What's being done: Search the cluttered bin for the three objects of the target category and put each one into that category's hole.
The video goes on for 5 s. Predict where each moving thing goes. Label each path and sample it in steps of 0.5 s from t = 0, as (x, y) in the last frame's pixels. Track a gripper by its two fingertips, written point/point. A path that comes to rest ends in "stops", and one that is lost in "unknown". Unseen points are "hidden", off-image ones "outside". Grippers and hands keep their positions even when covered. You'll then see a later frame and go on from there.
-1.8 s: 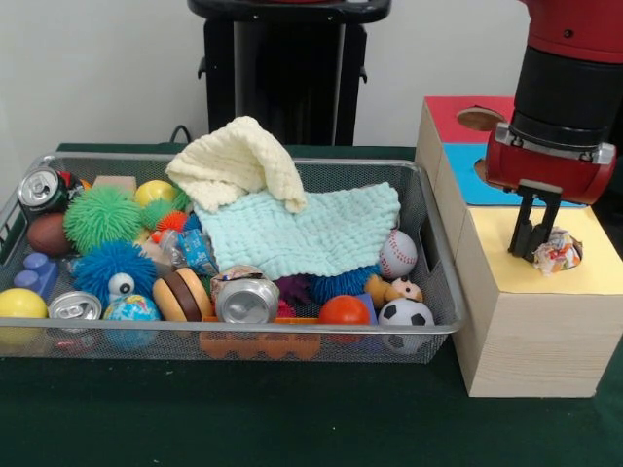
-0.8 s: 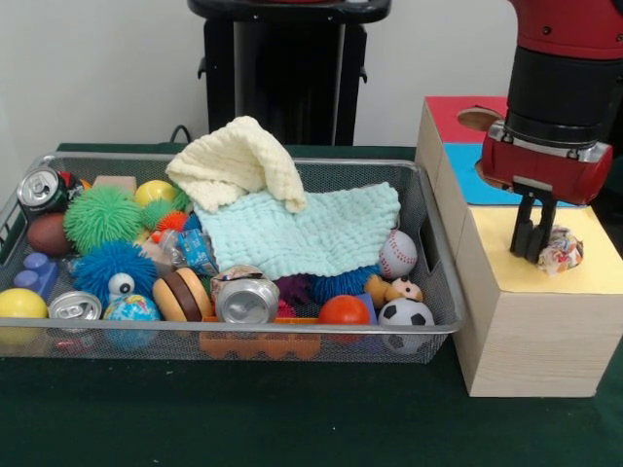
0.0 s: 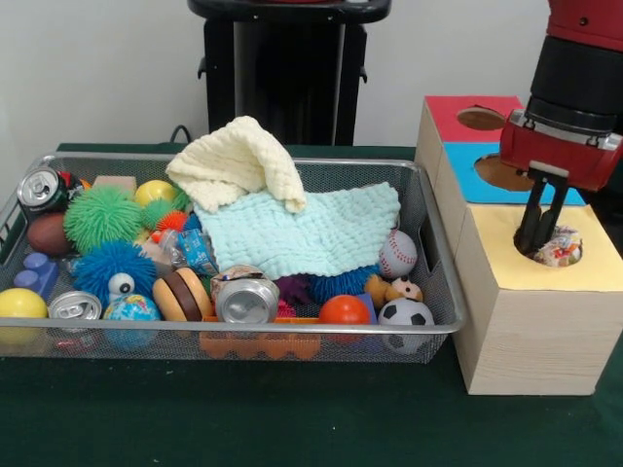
gripper: (525, 241)/(525, 241) (526, 193)/(526, 193) (530, 128)/(530, 128) (523, 139)/(523, 139) (495, 214)/(495, 214) (481, 262)/(481, 262) (489, 268)/(489, 268) (492, 268)/(492, 268) (529, 265)/(529, 265) (614, 268)/(614, 268) outside

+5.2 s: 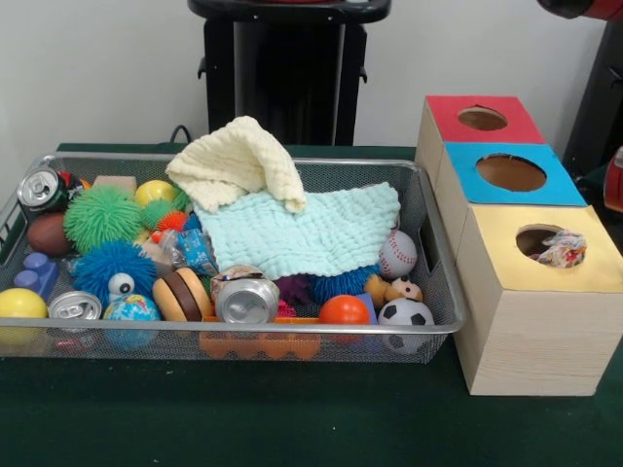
crumpled colorful wrapper: (563, 249) (561, 249) (558, 248) (561, 248) (561, 248) (561, 248) (561, 248) (557, 253) (552, 262) (551, 265) (550, 258)
gripper: outside outside (522, 311)/(522, 311) (509, 310)/(509, 310) (555, 245)/(555, 245) (578, 181)/(578, 181) (555, 200)/(555, 200) (518, 255)/(518, 255) (507, 305)/(507, 305) (508, 306)/(508, 306) (507, 291)/(507, 291)

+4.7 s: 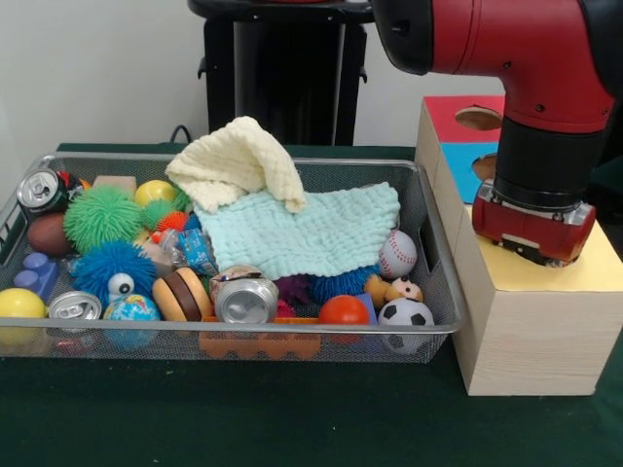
crumpled colorful wrapper: (551, 265) (550, 254) (547, 250) (546, 250) (546, 250) (546, 250) (546, 250) (546, 250) (547, 252) (546, 261) (546, 267)
gripper: (508, 304)/(508, 304) (512, 268)/(512, 268) (471, 153)/(471, 153) (412, 99)/(412, 99) (447, 100)/(447, 100) (481, 103)/(481, 103) (520, 151)/(520, 151) (523, 222)/(523, 222) (521, 250)/(521, 250) (520, 290)/(520, 290) (521, 306)/(521, 306)

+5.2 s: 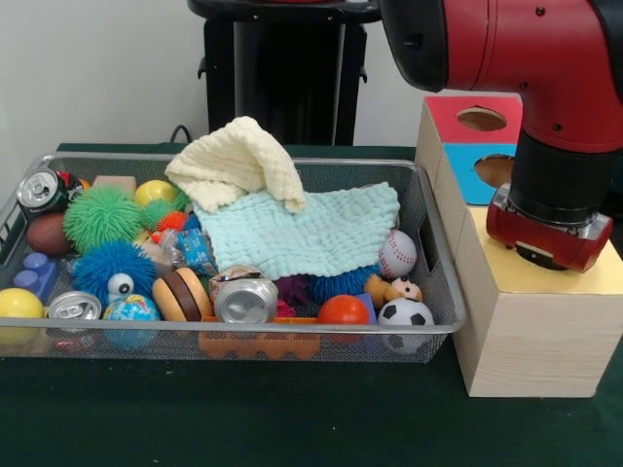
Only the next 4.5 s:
crumpled colorful wrapper: (546, 269) (547, 269) (546, 267) (546, 257) (545, 250) stops
crushed silver can: (245, 296) (245, 296) (245, 296) (245, 296) (245, 296) (245, 296) (245, 296) (245, 296) (247, 295) (260, 291)
gripper: (521, 306)/(521, 306) (519, 306)/(519, 306) (522, 303)/(522, 303) (512, 281)/(512, 281) (530, 228)/(530, 228) (544, 180)/(544, 180) (485, 187)/(485, 187) (282, 236)/(282, 236) (175, 305)/(175, 305) (184, 352)/(184, 352)

